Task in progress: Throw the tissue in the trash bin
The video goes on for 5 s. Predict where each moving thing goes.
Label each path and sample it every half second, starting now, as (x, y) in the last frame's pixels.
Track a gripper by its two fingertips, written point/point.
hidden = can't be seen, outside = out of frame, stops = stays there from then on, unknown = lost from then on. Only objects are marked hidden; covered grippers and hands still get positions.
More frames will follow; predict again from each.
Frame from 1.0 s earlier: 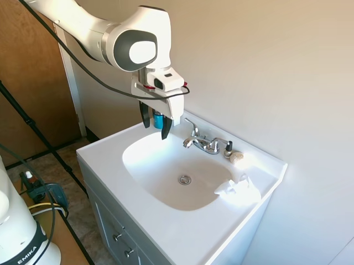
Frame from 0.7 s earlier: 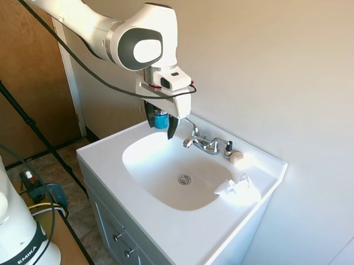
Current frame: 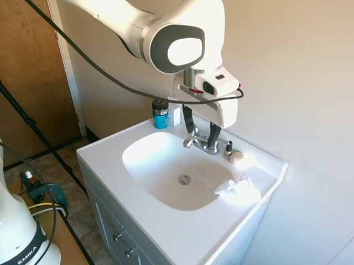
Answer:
crumpled white tissue: (238, 190) (238, 190) (238, 190) (238, 190) (238, 190) (236, 189) (236, 188) (238, 188) (240, 187) (232, 160) (181, 120)
gripper: (213, 146)/(194, 132) (229, 152)/(211, 137) (237, 158)/(221, 142) (248, 176)/(232, 160) (252, 190)/(237, 172) (249, 194)/(236, 176) (244, 192)/(236, 181) (242, 189)/(240, 186) (247, 184)/(247, 184) (239, 156)/(239, 156) (190, 117)/(190, 117)

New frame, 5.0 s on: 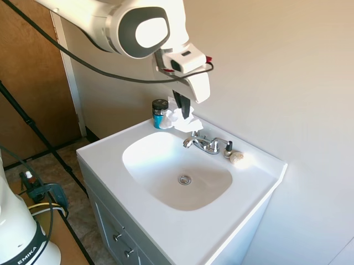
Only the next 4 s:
crumpled white tissue: (181, 120) (144, 106) (130, 115) (118, 125) (107, 136) (106, 141) hidden hidden hidden
gripper: (190, 117)/(190, 117) (149, 101)/(149, 101) (122, 93)/(122, 93) (108, 114)/(108, 114) (112, 131)/(112, 131) (109, 139)/(109, 139) (111, 139)/(109, 138) (110, 124)/(105, 123) (120, 96)/(112, 95)

